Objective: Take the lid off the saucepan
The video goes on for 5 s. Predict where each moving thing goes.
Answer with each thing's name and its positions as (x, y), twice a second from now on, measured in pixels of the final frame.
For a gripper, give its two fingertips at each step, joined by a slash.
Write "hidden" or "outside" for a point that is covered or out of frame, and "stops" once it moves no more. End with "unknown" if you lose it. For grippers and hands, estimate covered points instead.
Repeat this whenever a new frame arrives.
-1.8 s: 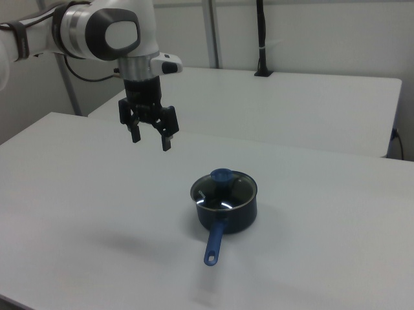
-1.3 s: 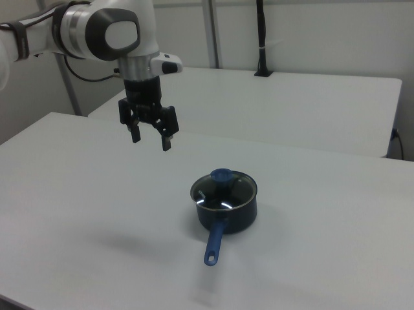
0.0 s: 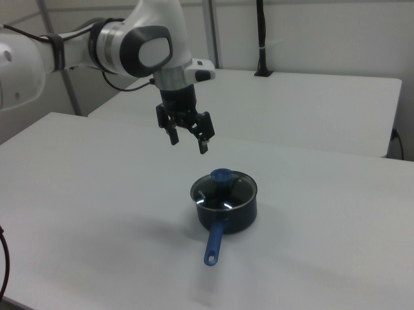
gripper: (204, 152)/(178, 144) (229, 161)/(204, 152) (233, 168)/(208, 159) (233, 174)/(208, 165) (234, 180)/(209, 171) (232, 183)/(210, 174) (229, 185)/(212, 179) (237, 171)/(220, 165) (237, 161)/(219, 157) (217, 162)/(199, 159) (222, 162)/(199, 157)

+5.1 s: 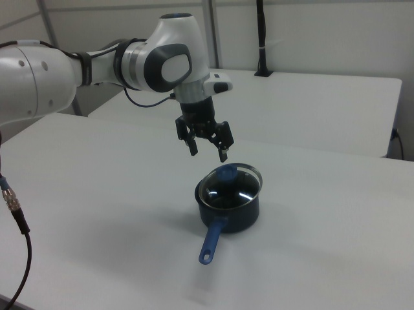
glass lid with blue knob: (230, 186) (230, 186) (230, 186) (230, 186) (230, 186) (230, 186) (228, 186) (225, 185) (229, 183) (224, 180) (207, 176)
gripper: (224, 160)/(197, 155) (232, 164)/(205, 158) (237, 165)/(210, 159) (236, 169)/(209, 163) (236, 172)/(209, 167) (238, 175)/(211, 171) (238, 179)/(216, 176) (237, 180)/(218, 177) (239, 178)/(220, 176) (246, 174)/(227, 174) (223, 169)/(205, 170)

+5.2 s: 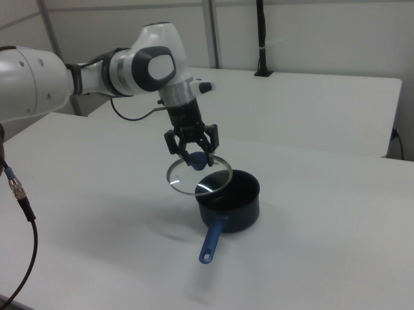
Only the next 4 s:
glass lid with blue knob: (199, 174) (168, 178) (151, 184) (146, 192) (141, 199) (138, 205) stops
gripper: (212, 165)/(193, 167) (174, 168)/(157, 170) (159, 179)/(143, 181) (153, 187)/(139, 188) (149, 192)/(135, 192) (145, 199)/(132, 199) (148, 194)/(128, 195) (157, 172)/(138, 170) (166, 152)/(144, 146)

